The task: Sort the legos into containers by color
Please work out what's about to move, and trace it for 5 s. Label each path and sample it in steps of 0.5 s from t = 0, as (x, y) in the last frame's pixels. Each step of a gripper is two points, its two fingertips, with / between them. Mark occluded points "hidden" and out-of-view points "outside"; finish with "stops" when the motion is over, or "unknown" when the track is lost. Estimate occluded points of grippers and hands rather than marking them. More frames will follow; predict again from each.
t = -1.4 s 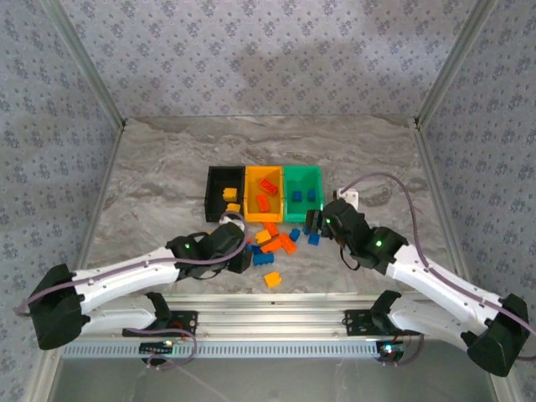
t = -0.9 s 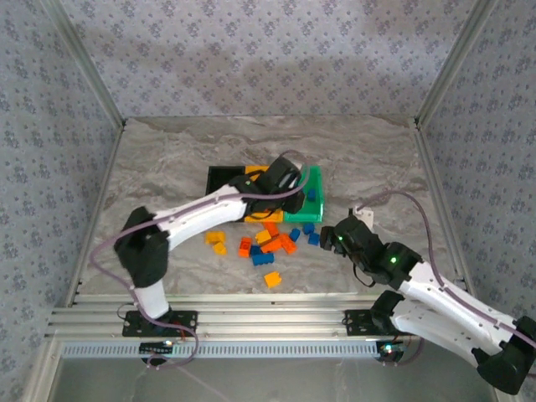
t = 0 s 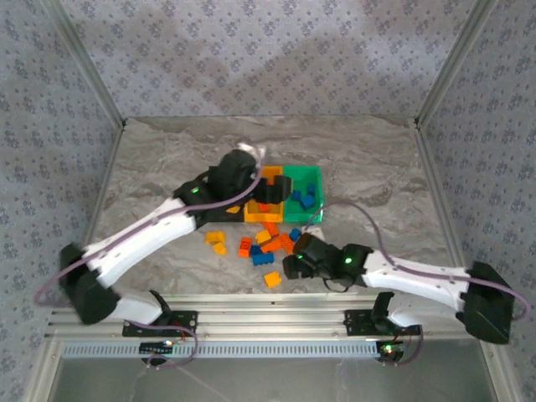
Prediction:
small yellow brick: (272, 279) hidden hidden hidden hidden (219, 203) (219, 203) (219, 203) (219, 203) hidden (221, 203)
robot's left gripper: (257, 178)/(287, 182) (190, 206)/(217, 199) (185, 217)/(214, 211) (178, 241)/(207, 234) (183, 253)/(210, 247) (198, 254)/(223, 249) (210, 255)/(230, 251) (211, 252)/(225, 249) (216, 243)/(225, 241) (220, 194)/(231, 191) (220, 178)/(247, 170)
robot's right gripper: (289, 265)/(315, 259) (259, 281)/(279, 273) (266, 277)/(278, 272) (229, 202)/(241, 200) (214, 186)/(231, 183) (227, 183)/(249, 180) (261, 198)/(283, 198) (271, 204)/(293, 204) (275, 208)/(298, 208) (283, 215)/(306, 215) (292, 225)/(317, 227)

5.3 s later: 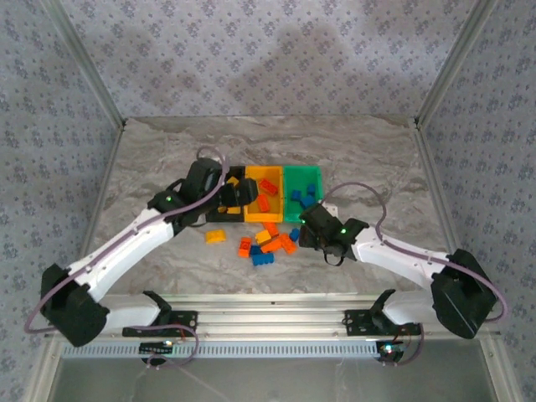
robot's left gripper: (224, 192)/(252, 187) (211, 223)/(237, 216) (207, 233)/(233, 225) (207, 236)/(232, 227) (205, 242)/(230, 234) (203, 246)/(228, 238) (204, 249)/(229, 241) (205, 252)/(231, 244) stops
robot's right gripper: (306, 236)/(325, 238) (309, 238)/(327, 241) (311, 237)/(326, 240) (314, 235)/(324, 236) (309, 222)/(319, 223) (293, 188)/(306, 190) (291, 195)/(314, 198) (296, 228)/(316, 232) (291, 231)/(306, 237) (296, 232)/(303, 236) (307, 227)/(312, 228)

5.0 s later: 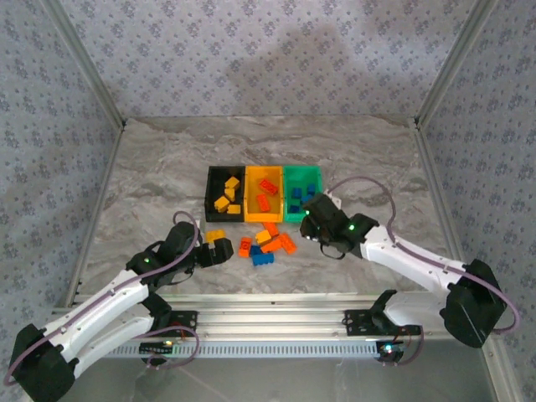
long blue brick: (263, 259) (263, 259) (263, 259) hidden hidden hidden hidden hidden hidden hidden (300, 190)
robot's left gripper: (204, 254)/(229, 247) (205, 254)/(230, 247) (203, 253)/(229, 247) (193, 247)/(219, 240) (192, 252)/(218, 244) (192, 254)/(218, 246) stops
robot's right gripper: (307, 226)/(312, 228) (297, 191)/(305, 193) (277, 197)/(305, 200) (254, 265)/(284, 258) (253, 264)/(278, 260) (255, 261)/(272, 258) (276, 216)/(294, 217) (286, 184)/(310, 189) (283, 206)/(308, 207) (285, 251)/(306, 245) (284, 252)/(298, 247)

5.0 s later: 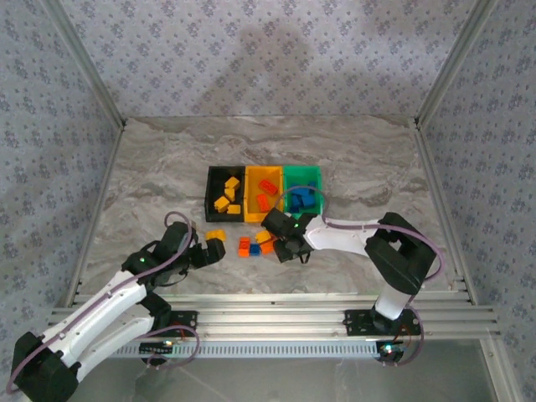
stepped orange brick: (245, 247) (245, 247) (245, 247) (245, 247) (241, 249) (234, 252) (229, 255) hidden hidden hidden (265, 202)
robot's left gripper: (194, 257)/(220, 248) (195, 257)/(221, 248) (196, 255)/(222, 246) (197, 257)/(223, 248) (221, 248)/(242, 247) (233, 243)/(245, 243) (211, 254)/(224, 254) (213, 261)/(234, 263) (218, 259)/(228, 260) (246, 223)/(254, 224) (256, 196)/(269, 197)
robot's right gripper: (284, 252)/(298, 247) (291, 258)/(299, 254) (266, 216)/(275, 213) (252, 196)/(273, 192) (272, 203)/(297, 200) (288, 213)/(314, 212) (294, 212)/(319, 212) (295, 213)/(321, 213) (297, 214)/(323, 214) (304, 220)/(329, 222) (310, 224)/(336, 227)

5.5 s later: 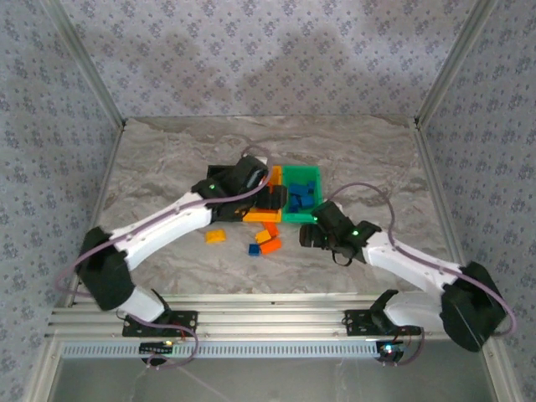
robot's left gripper: (255, 193)/(281, 195) (223, 238)/(251, 238) (218, 243)/(247, 242) (216, 245)/(245, 243) (208, 245)/(236, 242) (197, 245)/(225, 239) (200, 238)/(228, 236) (205, 237)/(224, 235) (207, 240)/(223, 239) (208, 206)/(225, 203) (214, 189)/(240, 185)
robot's right gripper: (306, 235)/(332, 237) (299, 227)/(322, 228) (298, 224)/(317, 224) (301, 227)/(311, 226) (296, 195)/(307, 196) (285, 182)/(309, 184) (284, 191)/(309, 192) (288, 193)/(314, 194) (291, 193)/(317, 194) (292, 192)/(318, 194) (288, 210)/(315, 210)

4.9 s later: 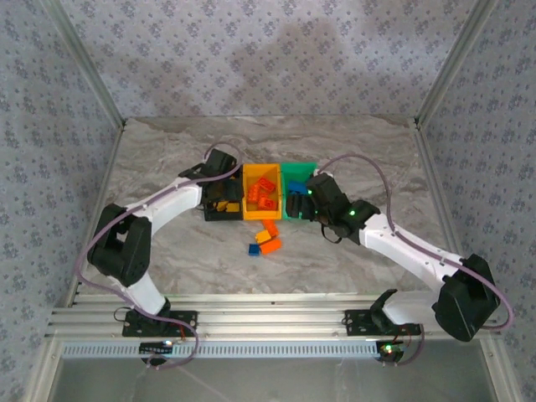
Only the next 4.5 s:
long orange brick: (271, 246) (271, 246) (271, 246) (268, 253) (266, 258) hidden hidden (258, 193) stops
robot's left gripper: (214, 194)/(236, 190) (216, 184)/(244, 178) (196, 235)/(223, 229) (191, 239)/(218, 230) (189, 245)/(215, 235) (191, 246)/(217, 236) (191, 247)/(216, 238) (200, 249)/(225, 241) (233, 243)/(257, 248) (235, 247)/(252, 253)
robot's right gripper: (292, 203)/(319, 204) (273, 230)/(296, 227) (259, 239)/(281, 235) (253, 267)/(278, 259) (253, 260)/(269, 250) (271, 265)/(277, 261) (258, 187)/(264, 186) (249, 184)/(268, 182) (269, 187)/(293, 187) (288, 196)/(313, 198)

